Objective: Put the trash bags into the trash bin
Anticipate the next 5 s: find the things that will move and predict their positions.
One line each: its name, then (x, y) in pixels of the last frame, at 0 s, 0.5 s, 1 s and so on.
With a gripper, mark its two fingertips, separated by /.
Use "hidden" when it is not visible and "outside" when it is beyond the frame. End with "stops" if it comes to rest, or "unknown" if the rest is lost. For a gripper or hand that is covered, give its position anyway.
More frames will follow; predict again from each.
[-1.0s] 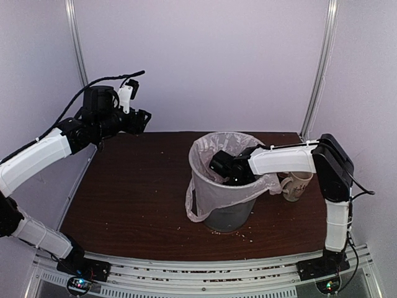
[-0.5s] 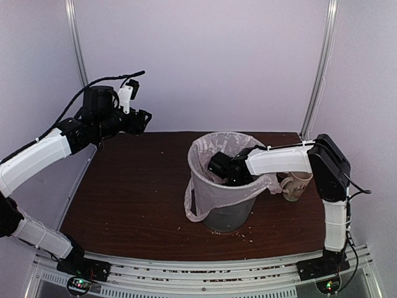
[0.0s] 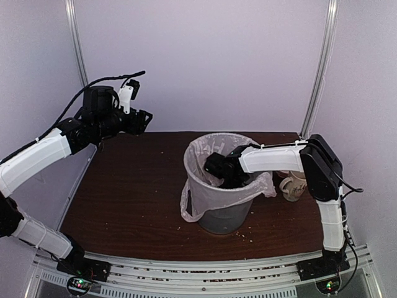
translucent pink trash bag: (223, 175) (223, 174) (223, 174) (223, 171) (223, 173) (223, 173) (223, 172) (224, 169) (227, 168) (226, 170) (226, 172)
robot's right gripper: (222, 218)/(222, 218) (223, 214)/(223, 214) (220, 203)/(220, 203) (215, 184)/(215, 184) (217, 198)/(217, 198) (218, 193)/(218, 193) (223, 180)/(223, 180) (226, 168)/(226, 168) (225, 168)/(225, 168) (216, 145)/(216, 144) (199, 121)/(199, 121)

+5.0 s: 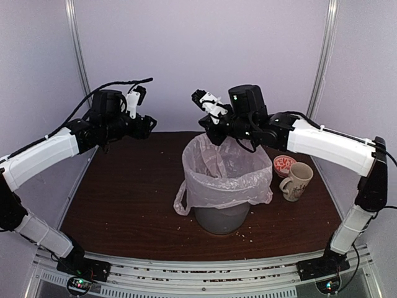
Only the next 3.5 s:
robot's left gripper: (140, 118)/(155, 123) (164, 124)/(177, 132) (150, 154)/(164, 158) (165, 180)/(177, 183) (170, 193)/(180, 195) (155, 175)/(172, 178) (125, 104)/(151, 106) (117, 113)/(141, 118)
robot's right gripper: (201, 122)/(201, 122) (249, 94)/(262, 87) (277, 161)/(286, 155) (262, 185)/(268, 177) (260, 193)/(266, 186) (268, 175)/(277, 167) (287, 103)/(309, 104) (295, 110)/(317, 113)

